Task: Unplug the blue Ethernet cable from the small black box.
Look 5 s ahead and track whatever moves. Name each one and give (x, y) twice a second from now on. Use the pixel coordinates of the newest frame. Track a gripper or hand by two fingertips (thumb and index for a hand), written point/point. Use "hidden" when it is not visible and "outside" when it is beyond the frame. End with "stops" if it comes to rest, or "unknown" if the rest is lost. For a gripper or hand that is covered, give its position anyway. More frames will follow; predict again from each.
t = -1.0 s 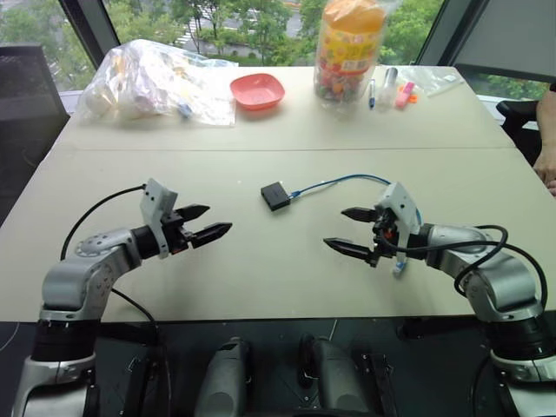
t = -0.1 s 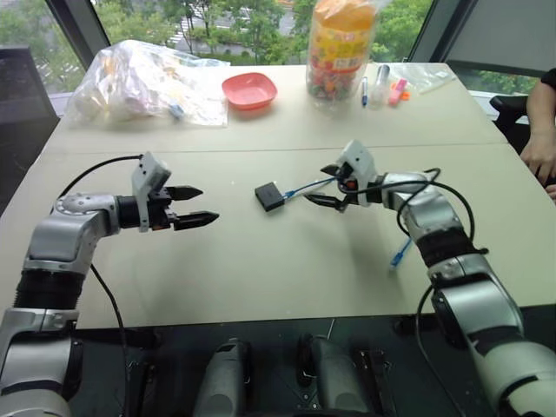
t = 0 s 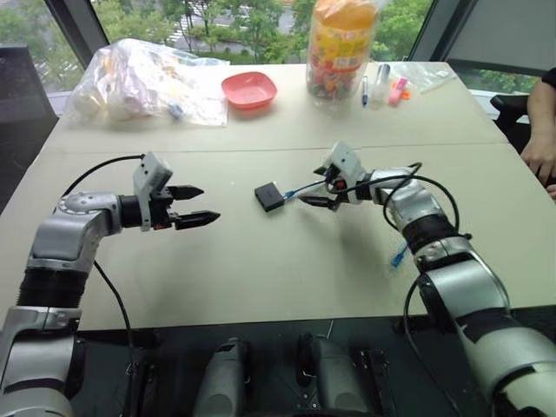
small black box: (269, 196) (260, 195) (263, 175) (266, 159) (266, 162) (247, 138) (255, 137) (269, 144) (264, 145) (251, 142) (272, 157)
blue Ethernet cable: (374, 199) (359, 202) (362, 197) (367, 190) (367, 192) (353, 179) (361, 174) (371, 177) (374, 174) (400, 177) (413, 193)
left gripper: (221, 215)/(204, 191) (220, 228)/(199, 208) (245, 196)/(229, 180) (274, 160)/(264, 148) (276, 154)/(269, 149) (248, 123)/(245, 123) (255, 121)/(252, 121) (271, 127)/(266, 127) (264, 129)/(260, 128) (253, 127)/(248, 126) (282, 149)/(276, 145)
right gripper: (297, 197)/(313, 172) (279, 205)/(282, 197) (280, 189)/(282, 184) (285, 171)/(286, 167) (285, 174)/(287, 170) (294, 189)/(314, 171) (290, 164)/(302, 157) (286, 149)/(290, 144) (288, 143)/(289, 138) (320, 142)/(321, 137) (329, 163)/(330, 158)
human hand on the left: (554, 174)/(544, 184) (538, 169)/(526, 177) (525, 165)/(515, 169) (516, 159)/(507, 162) (533, 167)/(520, 165) (540, 155)/(513, 155) (529, 156)/(513, 155) (530, 159)/(513, 152) (527, 156)/(511, 151) (531, 157)/(514, 151) (533, 156)/(516, 150)
human hand on the right: (546, 189)/(550, 196) (530, 182)/(534, 190) (535, 178)/(535, 188) (543, 175)/(538, 188) (541, 173)/(539, 189) (543, 178)/(544, 189) (544, 176)/(542, 192) (547, 174)/(541, 189) (546, 172)/(537, 186) (549, 174)/(543, 188) (552, 174)/(545, 189)

